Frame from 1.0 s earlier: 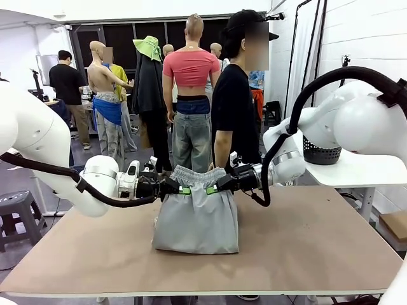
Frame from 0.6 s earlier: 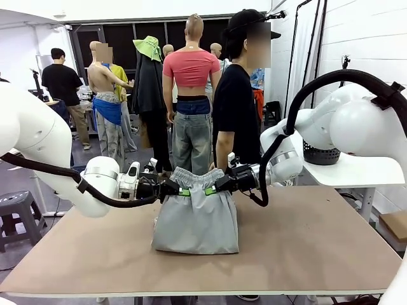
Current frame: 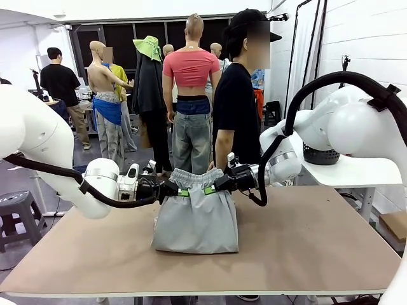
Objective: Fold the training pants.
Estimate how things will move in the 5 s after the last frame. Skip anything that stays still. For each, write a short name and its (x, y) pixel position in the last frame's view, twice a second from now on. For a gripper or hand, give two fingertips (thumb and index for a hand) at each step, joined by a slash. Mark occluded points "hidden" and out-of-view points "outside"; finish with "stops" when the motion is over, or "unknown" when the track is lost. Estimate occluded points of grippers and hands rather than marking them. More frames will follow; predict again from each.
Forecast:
human hand: (226, 178)/(220, 187) (226, 178)/(221, 187) (227, 178)/(221, 187) (225, 179)/(219, 187) (225, 179)/(219, 187) (225, 179)/(219, 187) (223, 181)/(218, 188) (222, 182)/(217, 189) (222, 184)/(216, 190) (229, 190)/(222, 197) (238, 197)/(233, 206)
robot's left gripper: (189, 195)/(189, 196) (189, 195)/(188, 196) (189, 198)/(188, 200) (191, 202)/(190, 204) (191, 203)/(190, 204) (191, 203)/(190, 205) (190, 204)/(189, 207) (176, 198)/(172, 208) (157, 175)/(149, 190) (152, 170)/(143, 185) (153, 171)/(143, 186)
robot's right gripper: (205, 194)/(204, 193) (204, 195)/(204, 193) (205, 197)/(204, 195) (207, 199)/(206, 198) (207, 200)/(206, 199) (207, 201)/(206, 200) (209, 202)/(208, 200) (227, 199)/(221, 189) (244, 186)/(234, 173) stops

